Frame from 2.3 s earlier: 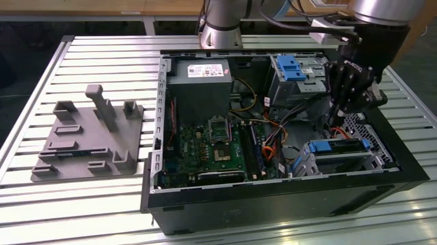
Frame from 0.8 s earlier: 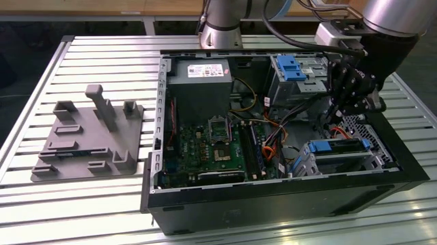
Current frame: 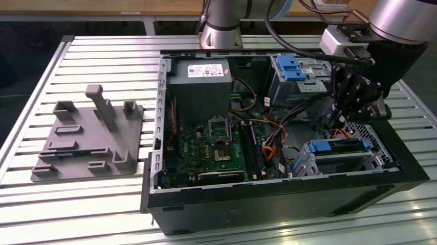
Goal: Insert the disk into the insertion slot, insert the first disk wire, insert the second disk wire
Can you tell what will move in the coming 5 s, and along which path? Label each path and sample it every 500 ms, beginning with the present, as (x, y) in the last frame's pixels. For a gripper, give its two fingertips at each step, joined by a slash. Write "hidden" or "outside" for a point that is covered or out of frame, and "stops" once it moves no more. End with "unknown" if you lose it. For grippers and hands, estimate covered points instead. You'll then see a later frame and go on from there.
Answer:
blue SATA data cable: (328, 127) (330, 128) (331, 129) (333, 130) (335, 131) stops
gripper: (332, 125)/(333, 126) (334, 128)/(335, 130) (336, 129)/(337, 131) (336, 130)/(337, 131) (337, 132)/(338, 134) stops

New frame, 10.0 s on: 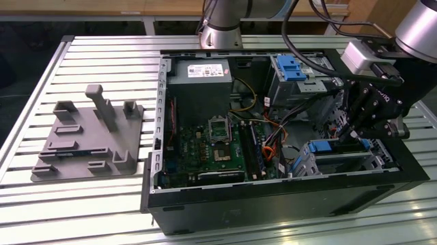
gripper: (342, 139)/(343, 141) (342, 139)/(343, 141) (341, 140)/(342, 141) (341, 140)/(342, 142) (341, 140)/(342, 142) (340, 141)/(342, 143) (340, 142)/(341, 144) (340, 140)/(343, 145) (344, 132)/(349, 140) (350, 124)/(356, 132) (360, 118)/(361, 119)

